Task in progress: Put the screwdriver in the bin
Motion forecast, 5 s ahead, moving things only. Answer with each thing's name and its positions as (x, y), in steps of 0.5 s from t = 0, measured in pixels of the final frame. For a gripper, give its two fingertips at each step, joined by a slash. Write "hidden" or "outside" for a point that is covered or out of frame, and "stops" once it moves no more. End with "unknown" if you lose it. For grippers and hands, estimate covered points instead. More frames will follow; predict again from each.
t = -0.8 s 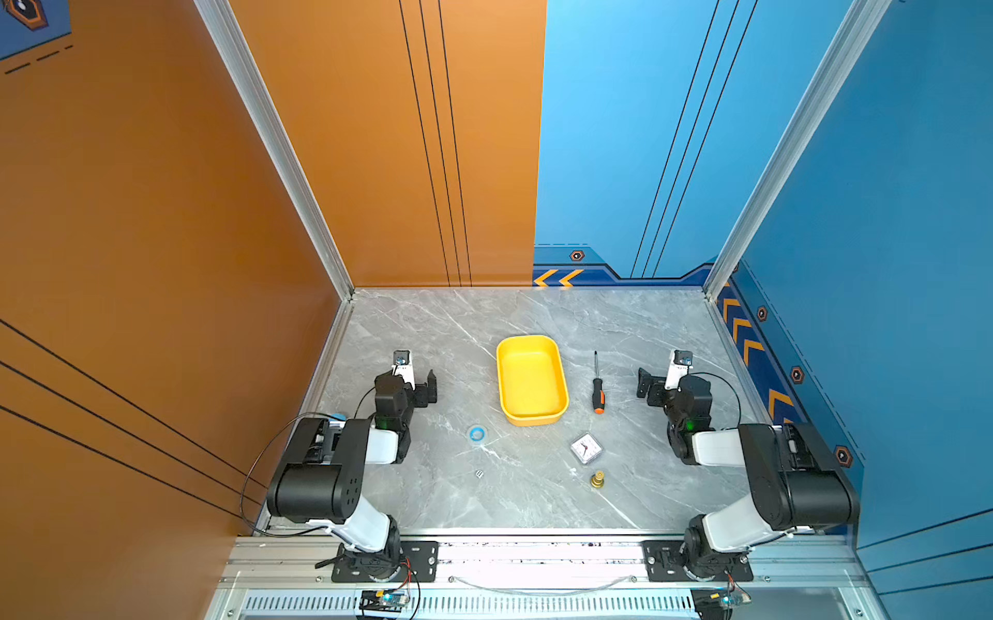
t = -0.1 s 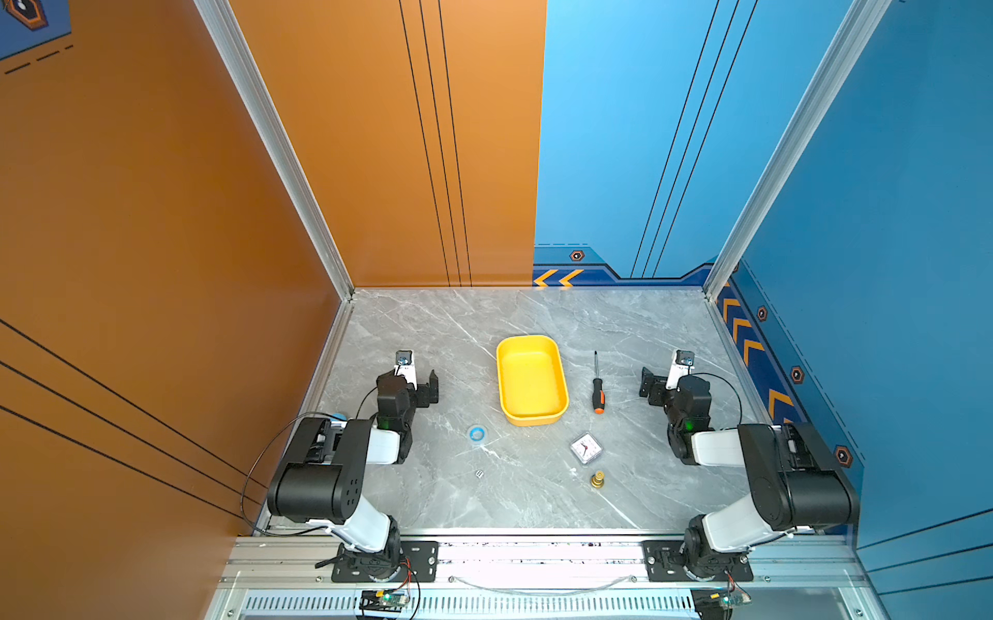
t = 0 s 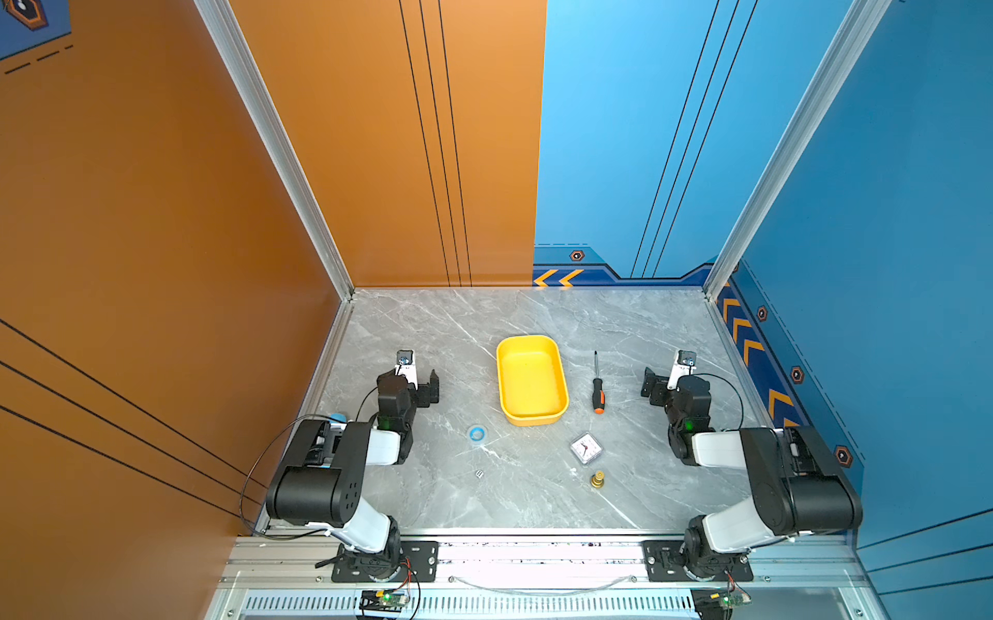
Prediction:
screwdriver with black and orange handle: (597, 388) (597, 388) (597, 388) (597, 388) (597, 388) (584, 372) (554, 366) (534, 374) (533, 382) stops
left gripper: (436, 381)/(433, 369) (451, 359)/(452, 347) (468, 377)/(470, 365) (474, 389)/(476, 377) (476, 394)/(478, 381) (477, 394)/(479, 381) (478, 396)/(479, 385) stops
right gripper: (644, 381)/(647, 367) (619, 367)/(621, 354) (593, 383)/(608, 379) (589, 396)/(605, 395) (593, 400)/(602, 398) (580, 387)/(590, 386) (550, 384)/(561, 382) (529, 391)/(540, 389) (527, 397)/(538, 396) (527, 401)/(539, 399) (532, 388)/(546, 387)

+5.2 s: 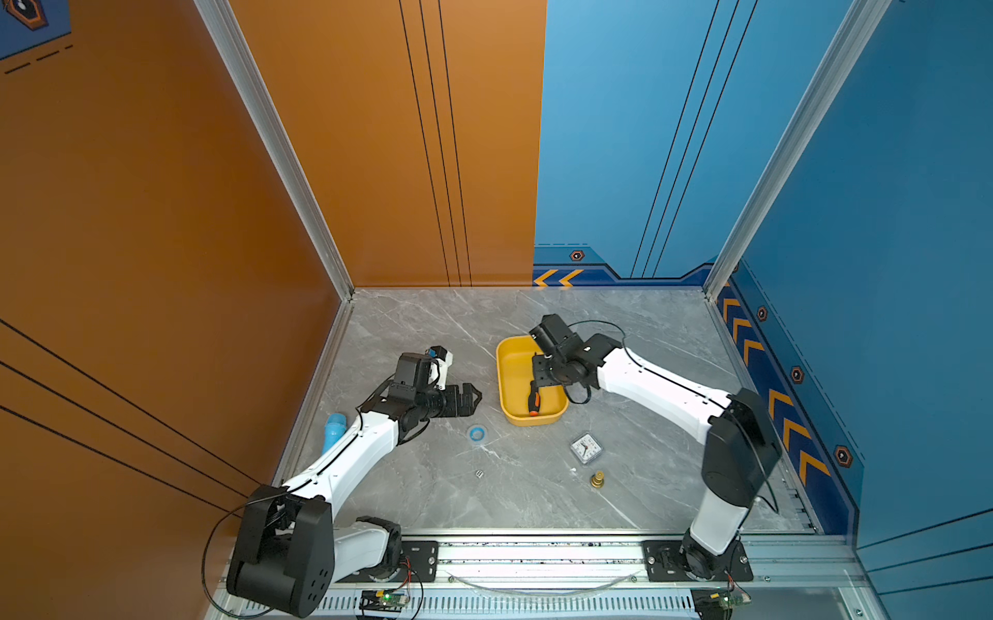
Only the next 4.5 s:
left gripper: (481, 401)/(482, 392) (472, 391)/(473, 380) (454, 385)/(456, 373) (441, 370)/(442, 358) (436, 381)/(438, 369) stops
right gripper: (535, 380)/(551, 378) (642, 384)/(645, 372) (645, 389)/(645, 375) (650, 383)/(652, 369) (650, 381)/(652, 367) (649, 381)/(650, 367) (641, 380)/(642, 366) stops

